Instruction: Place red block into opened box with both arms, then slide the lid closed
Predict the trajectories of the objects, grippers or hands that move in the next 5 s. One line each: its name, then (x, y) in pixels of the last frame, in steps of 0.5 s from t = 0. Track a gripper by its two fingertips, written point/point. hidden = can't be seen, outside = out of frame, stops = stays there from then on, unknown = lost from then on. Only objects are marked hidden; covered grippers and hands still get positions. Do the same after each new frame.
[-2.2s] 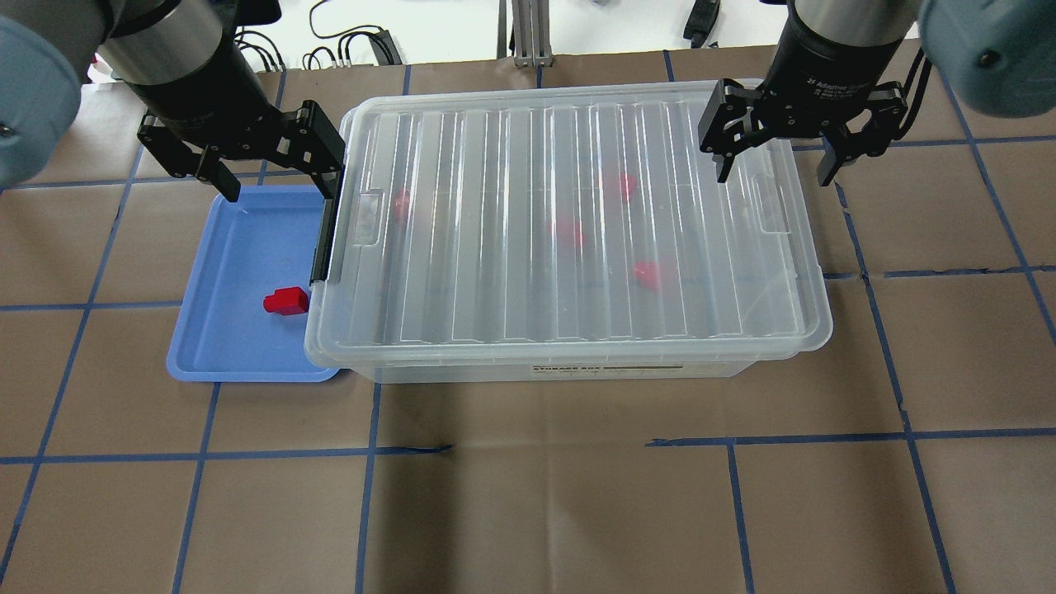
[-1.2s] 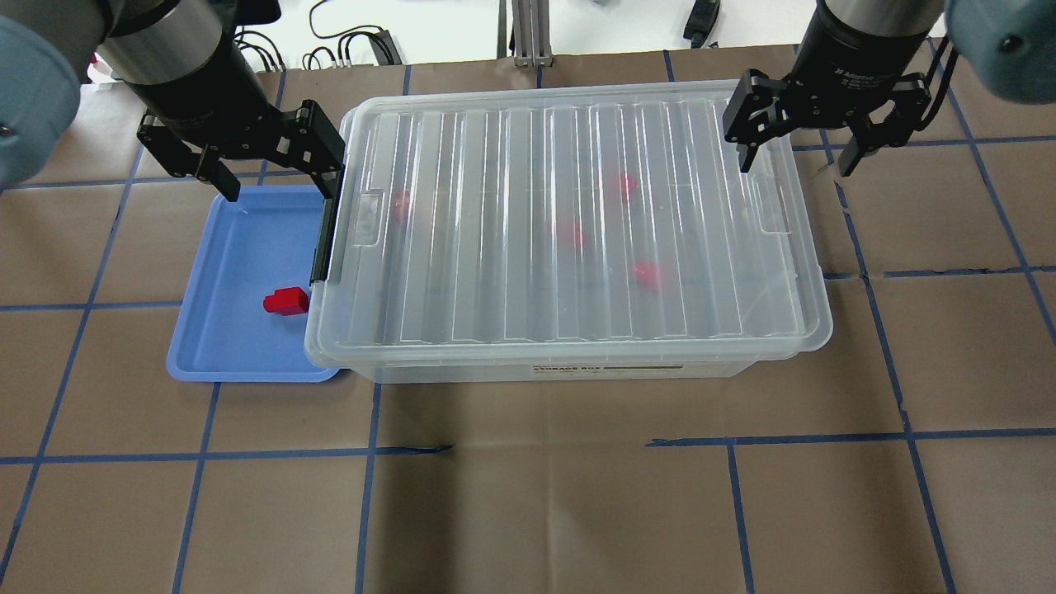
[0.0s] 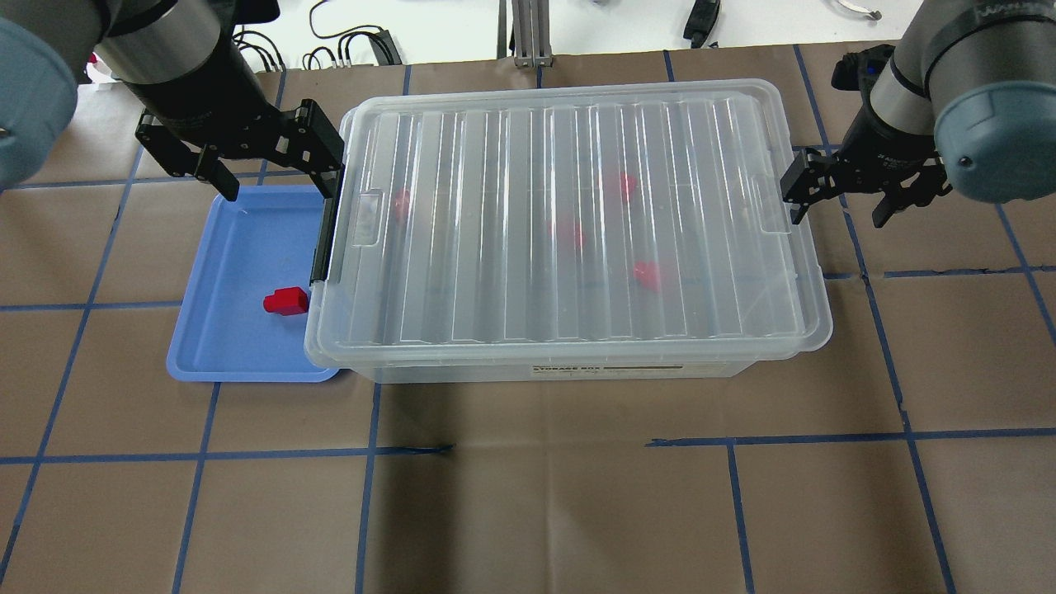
clear plastic lid: (564, 211) (564, 211) (571, 211) (596, 211) (627, 211) (663, 211) (702, 210) (732, 209) (743, 208) stops
robot's left gripper: (241, 194)/(328, 190) (242, 194)/(329, 190) (243, 192)/(329, 188) (244, 192)/(331, 188) (243, 192)/(330, 189) (235, 184)/(318, 195) (225, 193)/(290, 223) (221, 210)/(257, 256) (239, 226)/(251, 280) (258, 247)/(256, 299) (274, 267)/(271, 314)
robot's right gripper: (797, 217)/(873, 221) (792, 234)/(866, 237) (798, 236)/(872, 235) (822, 232)/(897, 229) (857, 233)/(932, 230) (896, 235)/(971, 230) (941, 230)/(1019, 222) (976, 235)/outside (991, 231)/outside (969, 192)/outside (852, 145)/(949, 151)

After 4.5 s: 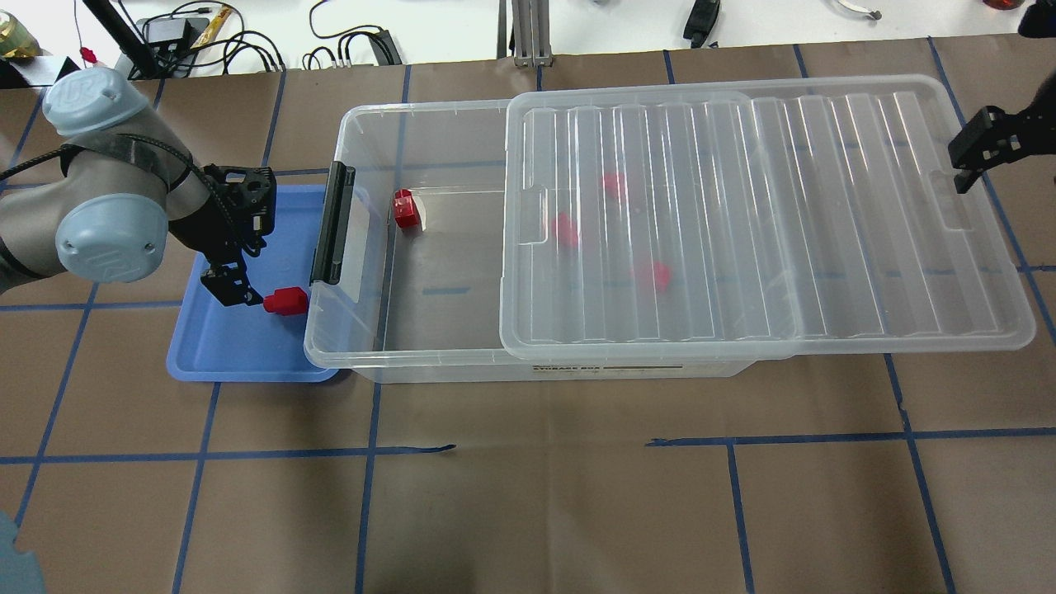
red block: (287, 300) (287, 298) (287, 297) (282, 288) (256, 259) (303, 224) (414, 219) (418, 255) (425, 279) (432, 285) (432, 285)
robot's left gripper: (260, 249)/(257, 300) (275, 268)/(272, 315) (286, 277)/(283, 319) (283, 281)/(281, 299) (254, 250)/(252, 270) (284, 210)/(283, 233) (413, 210)/(415, 232) (428, 250)/(428, 270) (425, 275)/(426, 294) (430, 270)/(431, 293) (393, 209)/(396, 264)
robot's right gripper: (963, 187)/(1054, 188) (840, 145)/(937, 152) (733, 160)/(828, 171) (721, 163)/(815, 174) (723, 163)/(818, 174) (723, 163)/(818, 174) (720, 167)/(815, 176) (717, 169)/(812, 176) (718, 170)/(812, 175) (721, 168)/(815, 174) (726, 162)/(820, 169)

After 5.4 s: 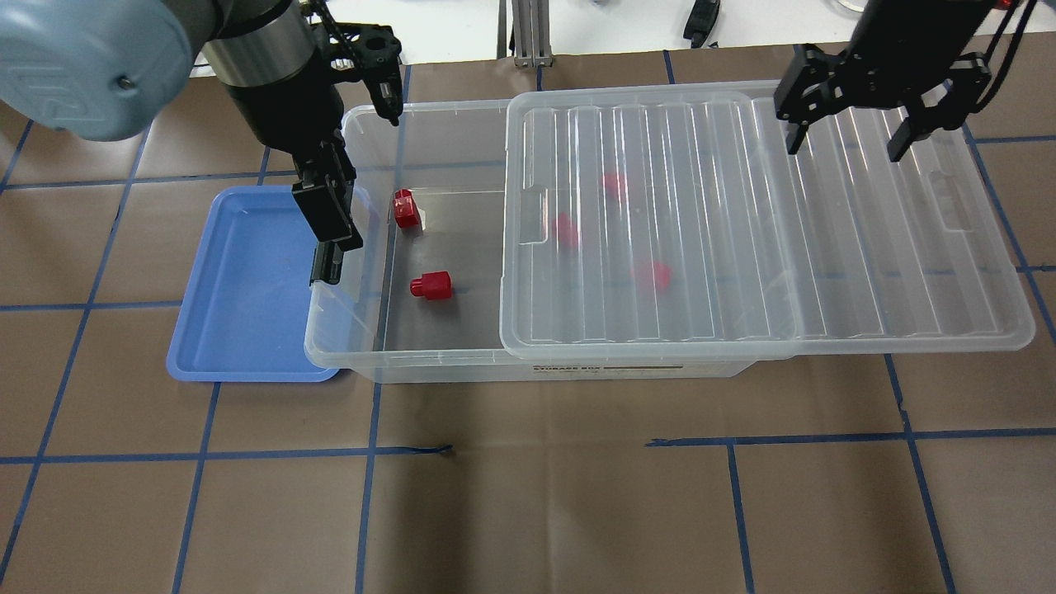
clear plastic lid: (744, 208) (744, 208) (744, 208) (742, 208) (735, 208) (711, 208) (676, 208) (641, 208) (606, 209) (581, 210) (579, 210)
robot's left gripper: (347, 185)/(355, 246) (283, 178)/(336, 226) (264, 171)/(350, 182) (258, 174)/(349, 170) stops
robot's right gripper: (793, 149)/(886, 156) (952, 150)/(1044, 150) (1042, 195)/outside (1027, 224)/outside (1002, 230)/outside (967, 239)/(1045, 243) (931, 238)/(1006, 239) (890, 229)/(965, 233) (857, 224)/(931, 230) (827, 223)/(902, 230) (827, 198)/(904, 203)

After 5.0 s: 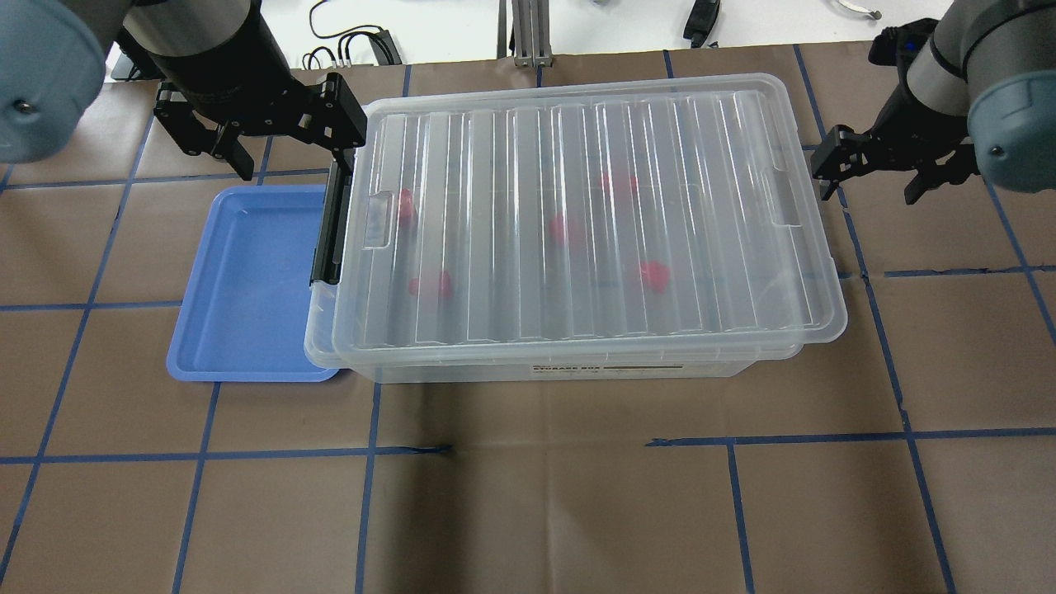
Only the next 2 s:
robot's right gripper: (825, 192)/(903, 196) (776, 135)/(867, 138) (721, 158)/(815, 159) (722, 167)/(814, 170) (732, 162)/(825, 166)

